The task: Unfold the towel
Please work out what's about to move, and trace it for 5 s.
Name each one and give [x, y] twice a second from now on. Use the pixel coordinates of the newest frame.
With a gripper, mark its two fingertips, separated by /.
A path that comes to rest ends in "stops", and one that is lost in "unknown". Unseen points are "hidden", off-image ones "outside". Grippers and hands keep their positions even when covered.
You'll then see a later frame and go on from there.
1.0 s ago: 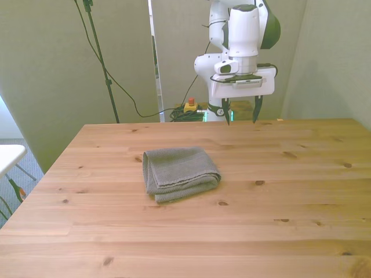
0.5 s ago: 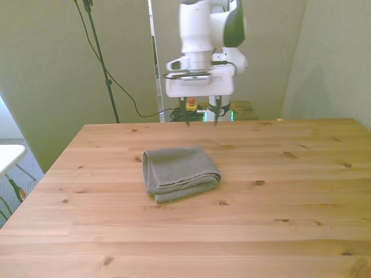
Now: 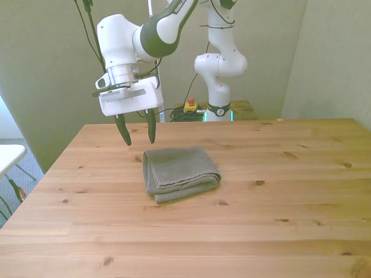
gray towel: [180, 173] [180, 173] [180, 173] [180, 173] [180, 173] [181, 173] [186, 172] [199, 172] [219, 174] [239, 175] [241, 177]
gripper: [131, 143]/[152, 141] [145, 154]/[165, 146] [140, 158]/[159, 151] [141, 159]/[158, 153] [145, 158]/[156, 155] [154, 159]/[158, 157] [170, 145]/[170, 145] [236, 132]/[236, 132] [282, 141]/[282, 141] [290, 143]/[290, 143] [273, 147]/[279, 142]

